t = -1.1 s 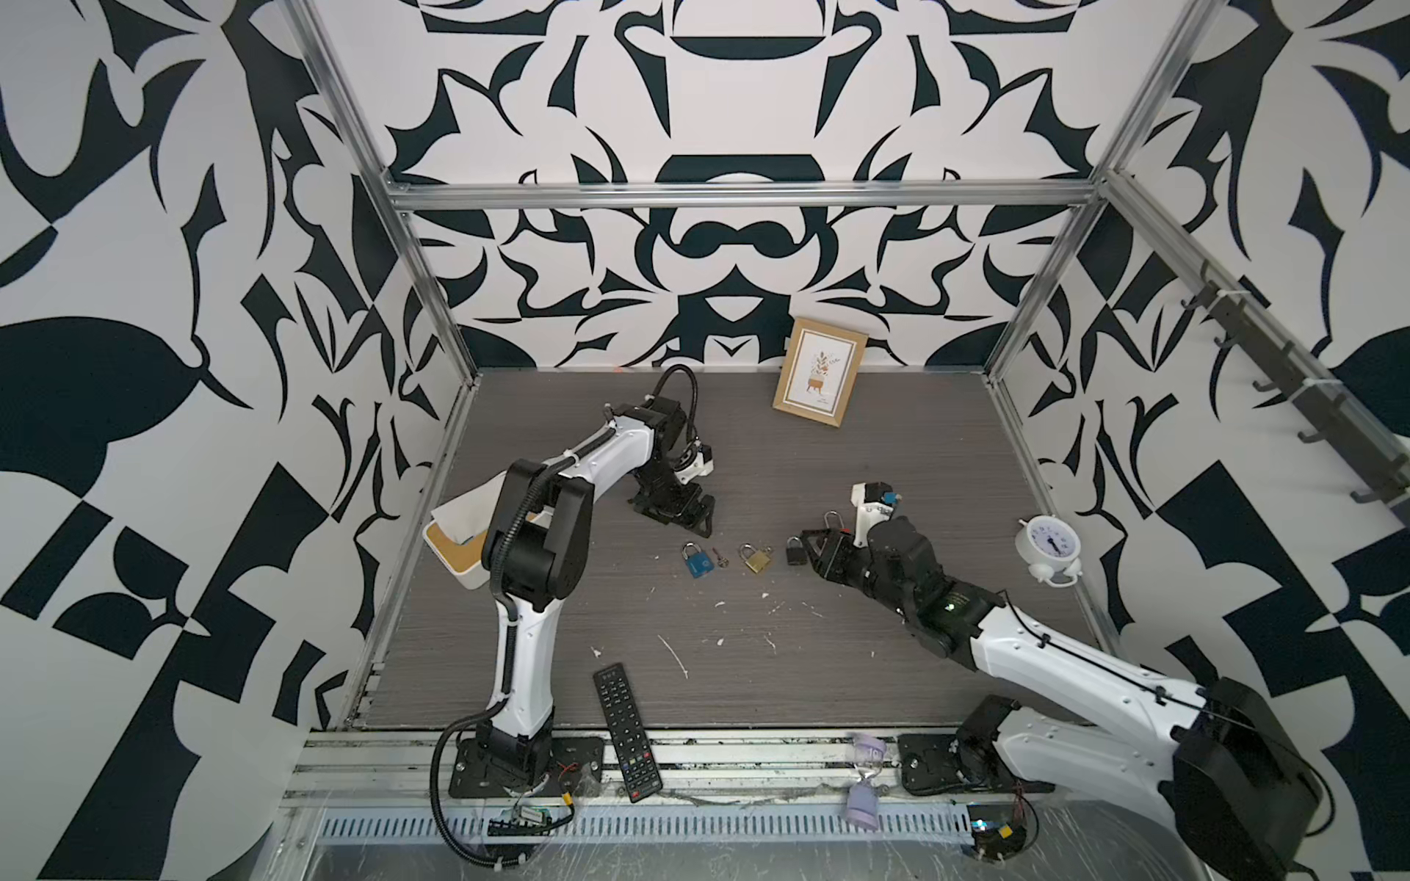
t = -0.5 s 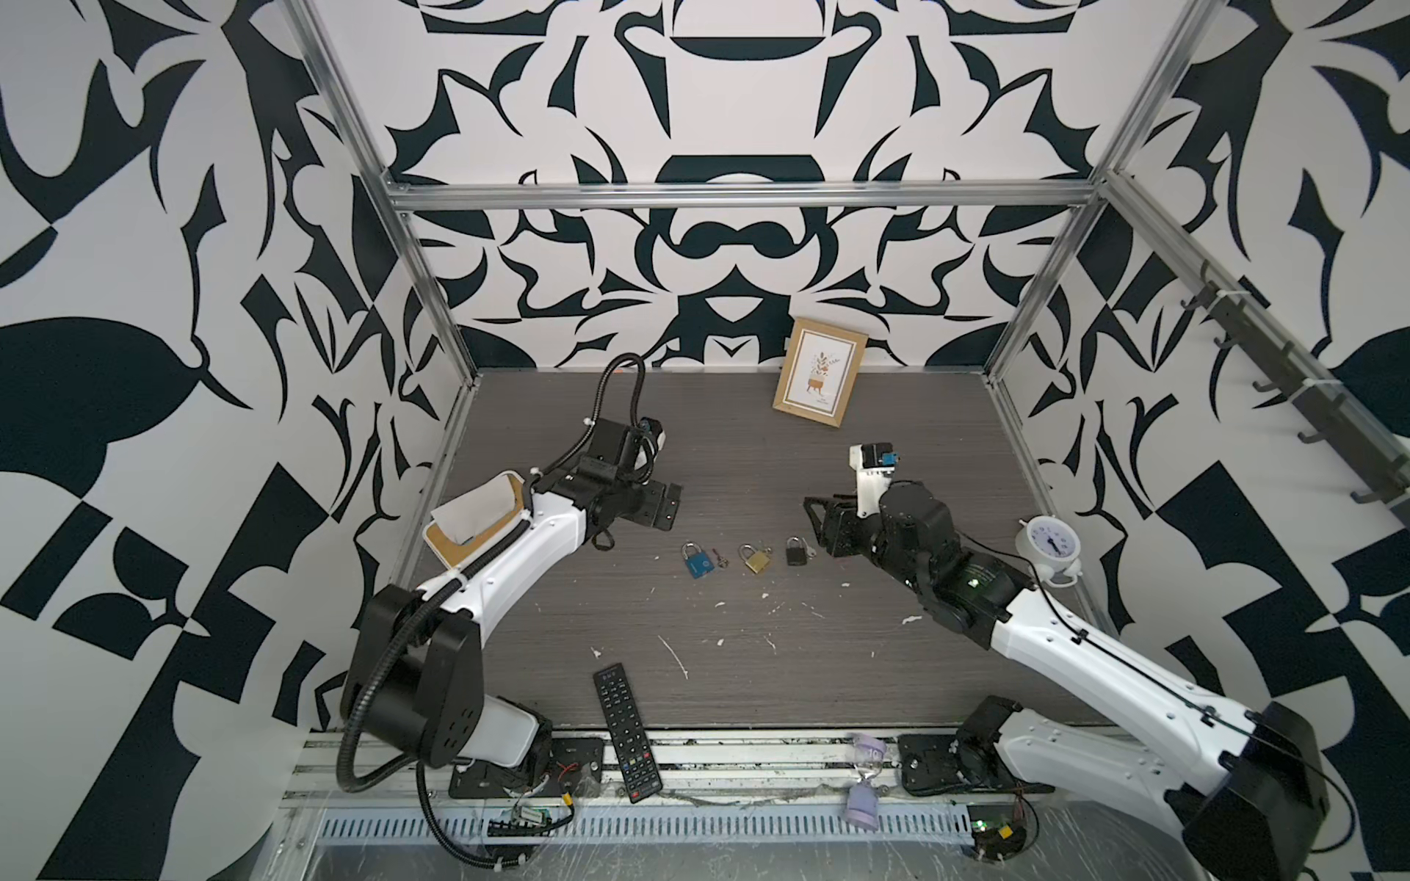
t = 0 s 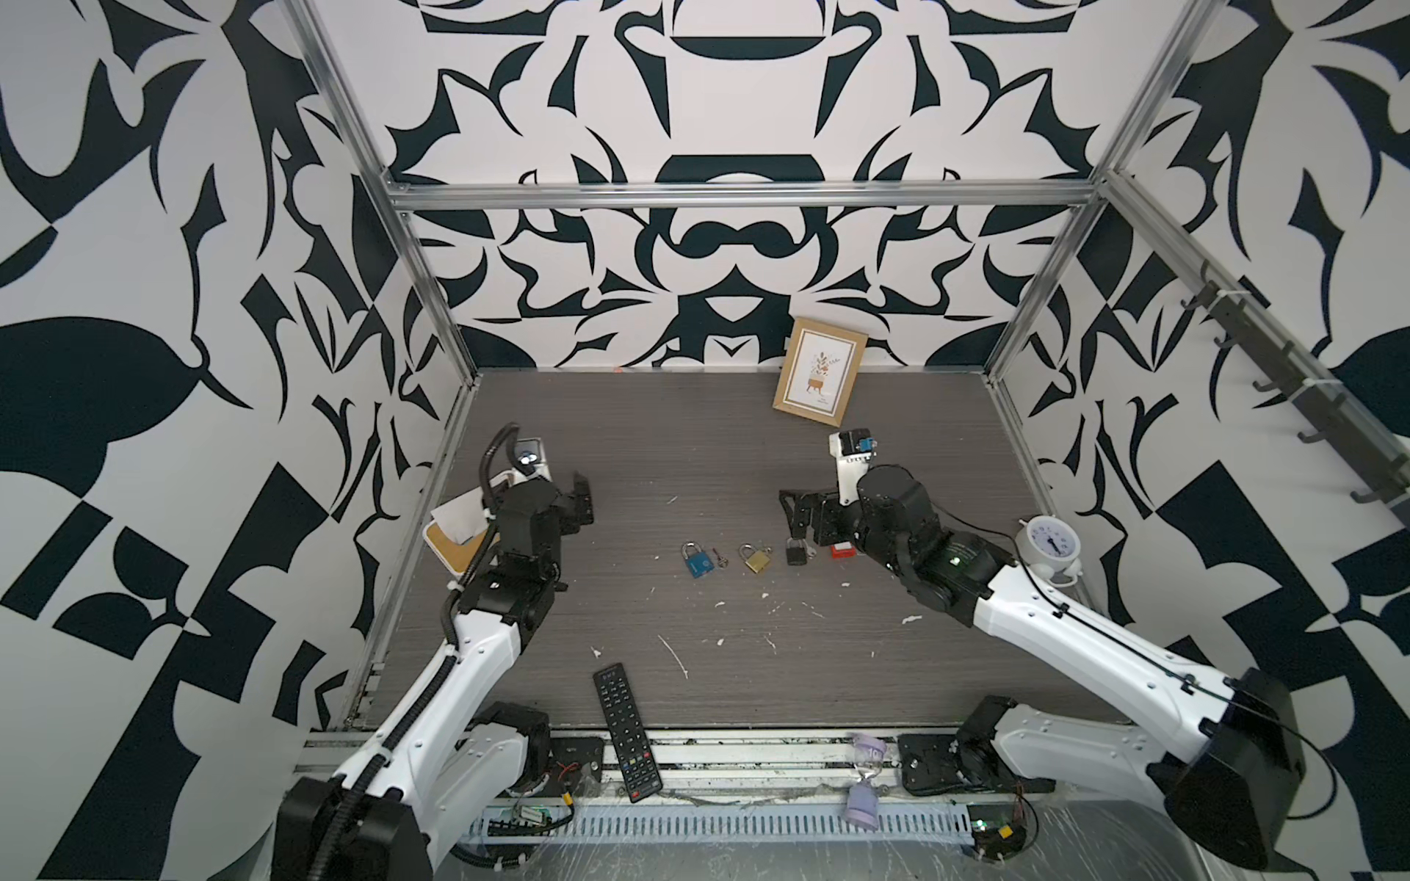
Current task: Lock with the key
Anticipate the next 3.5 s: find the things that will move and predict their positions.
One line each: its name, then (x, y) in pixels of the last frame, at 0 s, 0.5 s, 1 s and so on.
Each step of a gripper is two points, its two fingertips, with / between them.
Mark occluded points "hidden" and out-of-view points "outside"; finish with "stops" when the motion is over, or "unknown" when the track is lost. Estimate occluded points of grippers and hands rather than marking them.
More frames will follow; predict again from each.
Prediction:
robot's left gripper: (510, 482)/(575, 474) (489, 539)/(546, 519) (500, 519)/(556, 502) (504, 524)/(560, 509) (518, 507)/(573, 498) (524, 500)/(578, 493) (528, 495)/(582, 490) (544, 492)/(597, 494)
robot's right gripper: (782, 494)/(836, 486) (779, 494)/(834, 482) (769, 495)/(826, 479) (784, 492)/(845, 476) (884, 489)/(948, 492) (904, 529)/(961, 534) (893, 507)/(948, 509) (893, 507)/(948, 509)

